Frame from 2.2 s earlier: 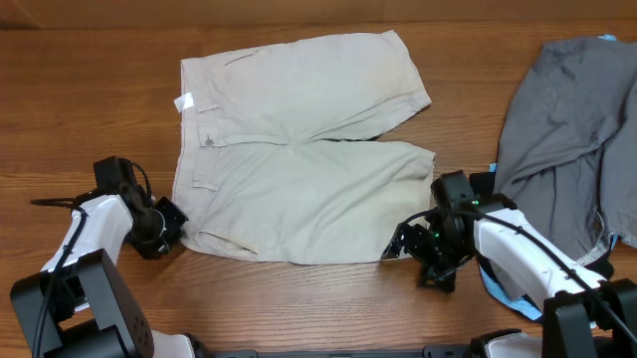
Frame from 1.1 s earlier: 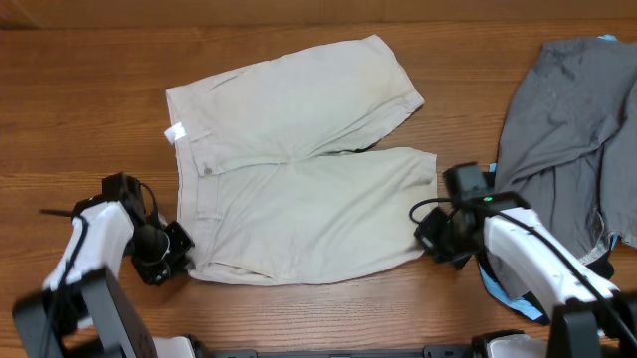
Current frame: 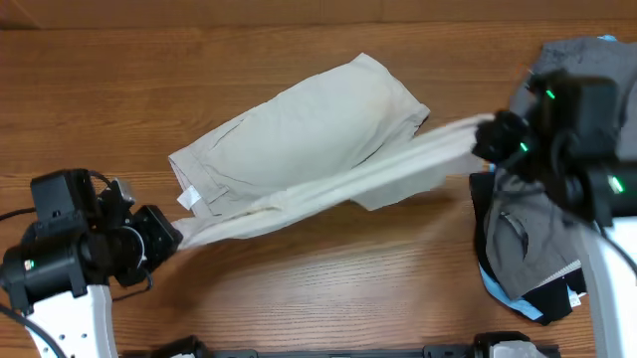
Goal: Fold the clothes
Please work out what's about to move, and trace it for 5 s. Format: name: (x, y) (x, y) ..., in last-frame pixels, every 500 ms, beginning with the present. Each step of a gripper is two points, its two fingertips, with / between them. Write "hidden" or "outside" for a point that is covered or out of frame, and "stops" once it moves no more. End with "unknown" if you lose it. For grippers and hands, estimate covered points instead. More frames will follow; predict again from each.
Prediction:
beige shorts: (313, 152) (304, 154) (296, 149) (306, 141) (306, 141) (306, 141) (306, 142) (307, 142) (314, 149) (326, 159) (330, 160)
robot's left gripper: (177, 236)/(177, 236) (165, 201)/(165, 200) (163, 168)/(164, 167) (175, 148)/(178, 146) (168, 143)/(176, 134) (146, 141)/(169, 117) (196, 160)/(219, 142) (230, 209)/(255, 197) (219, 196)/(249, 183) (202, 180)/(233, 165) (168, 178)/(208, 155)
robot's right gripper: (479, 128)/(479, 128) (414, 62)/(414, 62) (395, 67)/(395, 67) (402, 68)/(402, 68) (395, 48)/(404, 49) (401, 80)/(443, 88) (418, 119)/(455, 136) (405, 122)/(433, 134) (422, 145)/(423, 145) (441, 177)/(445, 180) (484, 126)/(500, 139)

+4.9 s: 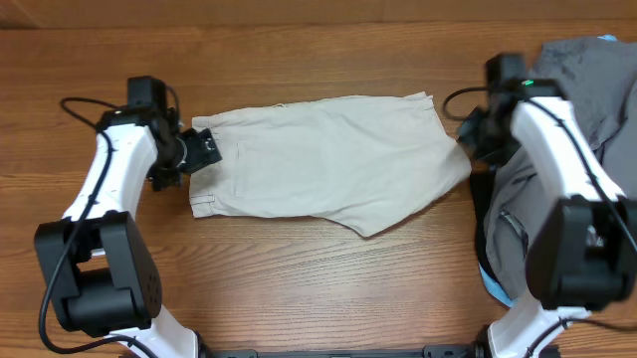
beige shorts: (330, 160) (330, 160) (342, 160) (322, 171) (293, 172) (294, 179) (307, 180) (317, 181) (327, 185) (341, 193) (344, 196)
robot's left gripper: (177, 178)/(216, 157) (186, 180)/(221, 158) (229, 165)/(230, 164) (206, 161)/(208, 160) (193, 138)/(194, 137) (206, 128)/(207, 127) (258, 122)/(259, 121) (264, 124)/(265, 124) (298, 126)/(300, 125) (343, 154)/(351, 153) (333, 146)/(352, 144)
robot's right gripper: (470, 144)/(482, 154) (484, 136)/(501, 149) (474, 134)/(491, 146) (395, 149)/(395, 149) (322, 203)/(322, 203) (287, 230)/(287, 230) (282, 225)/(282, 225) (398, 184)/(398, 184) (411, 214)/(411, 214) (409, 214)/(409, 214) (415, 219)/(420, 220)

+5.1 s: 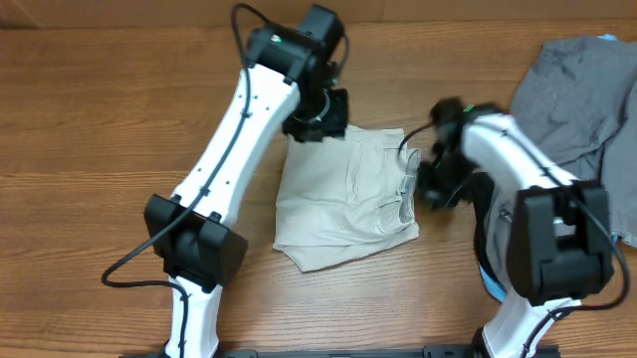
beige shorts: (344, 197) (341, 193) (351, 195) (360, 196) (367, 198) (367, 198) (367, 199) (224, 155) (117, 139) (88, 157) (88, 161)
robot's left gripper: (320, 137)/(340, 134) (305, 72)/(322, 74) (302, 133)/(321, 135) (297, 195)/(299, 195) (299, 149)/(330, 149) (308, 133)/(346, 139) (338, 163)/(339, 163) (218, 117)/(219, 116) (42, 160)/(43, 159) (36, 183)/(40, 168) (1, 141)/(34, 99)
robot's right gripper: (431, 202)/(436, 204) (395, 176)/(401, 177) (380, 238)/(385, 239) (417, 194)/(428, 198) (426, 152)/(460, 160) (422, 150)/(471, 163) stops

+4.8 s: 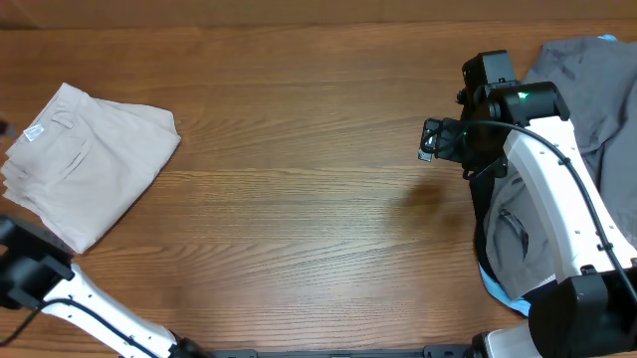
beige shorts: (88, 161) (88, 161) (88, 161) (83, 160) (69, 157) (57, 158) stops
robot's left gripper: outside/(15, 134) (138, 110)/(138, 110) (173, 168)/(173, 168) (169, 169)/(171, 169) (152, 128)/(163, 124) (123, 135)/(149, 123) (201, 109)/(245, 102) (230, 160)/(279, 159) (222, 168)/(284, 181) (117, 204)/(181, 187) (114, 222)/(180, 207)
robot's right gripper: (423, 154)/(472, 166) (423, 155)/(472, 167) (423, 159)/(473, 170) (423, 160)/(474, 170) (424, 163)/(475, 174) (423, 159)/(473, 170) (415, 124)/(461, 138) (431, 122)/(480, 141) (468, 172)/(522, 189) (459, 198)/(510, 216) (473, 207)/(525, 226)

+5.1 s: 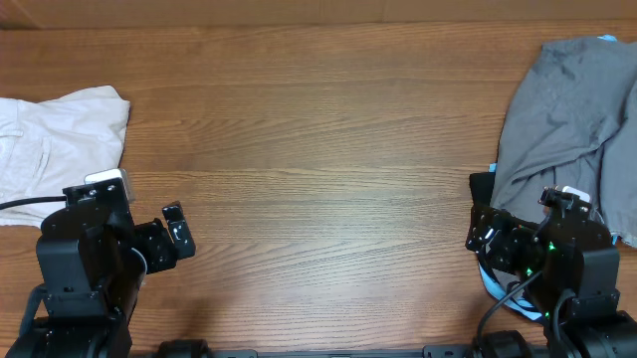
robot's left gripper: (114, 222)/(180, 206) (115, 222)/(180, 206) (115, 222)/(181, 206) (115, 222)/(181, 206) (115, 222)/(181, 206) (115, 222)/(181, 206) (115, 222)/(181, 206) (123, 244)/(186, 229) (158, 229)/(203, 214) (147, 197)/(207, 199) (165, 210)/(219, 212)
robot's right gripper: (474, 207)/(526, 226) (474, 209)/(526, 227) (469, 193)/(522, 201) (473, 193)/(526, 193) (456, 199)/(506, 200) stops

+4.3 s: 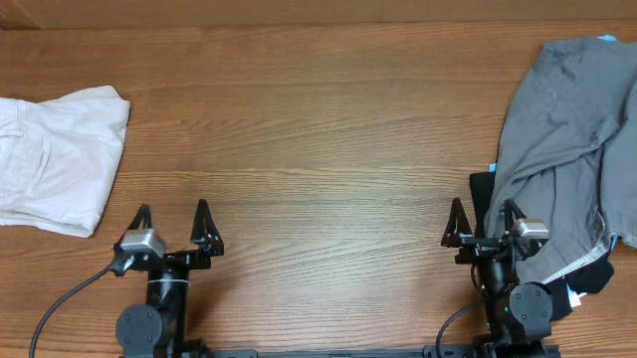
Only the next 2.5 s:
robot's left gripper: (149, 205)/(203, 200) (165, 208)/(220, 211) stops

